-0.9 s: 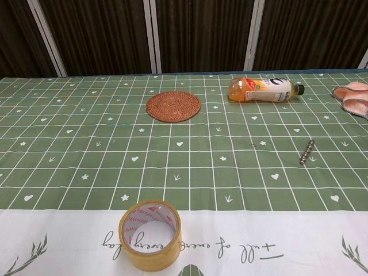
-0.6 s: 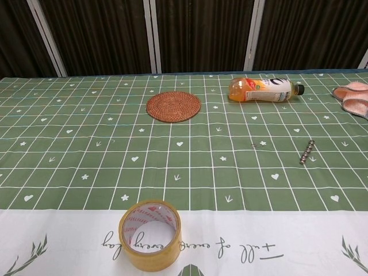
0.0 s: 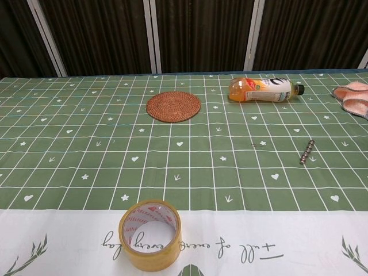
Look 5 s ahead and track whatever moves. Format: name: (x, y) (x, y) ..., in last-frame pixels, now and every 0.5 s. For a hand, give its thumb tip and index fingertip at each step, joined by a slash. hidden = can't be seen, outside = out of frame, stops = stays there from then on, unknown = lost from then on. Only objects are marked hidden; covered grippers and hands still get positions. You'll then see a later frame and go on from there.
stick of silver magnetic balls: (307, 152) (307, 152) (307, 152) (307, 152) (307, 152) (307, 152) (304, 151) (299, 151) (295, 151) stops
robot hand: outside outside (335, 151)/(319, 81) (312, 158)/(300, 95) (309, 160)/(298, 104) (312, 160)/(301, 113) (304, 157)/(296, 110) (293, 155)/(286, 108) (285, 153)/(278, 114) (287, 149)/(281, 124) (286, 153)/(281, 135)

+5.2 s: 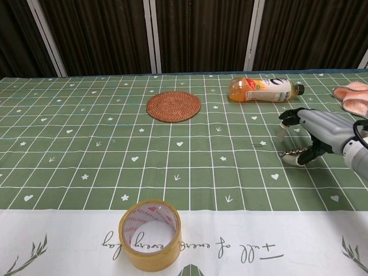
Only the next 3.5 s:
stick of silver magnetic balls: (294, 152) (295, 152) (295, 152) (295, 153) (294, 150) (289, 140) (275, 121) (268, 121)
robot hand: (284, 158)/(279, 140) (285, 158)/(281, 146) (284, 158)/(280, 150) (282, 158)/(280, 153) (281, 150)/(280, 146) (279, 131)/(279, 127) (273, 108)/(274, 104) (267, 109)/(268, 105)

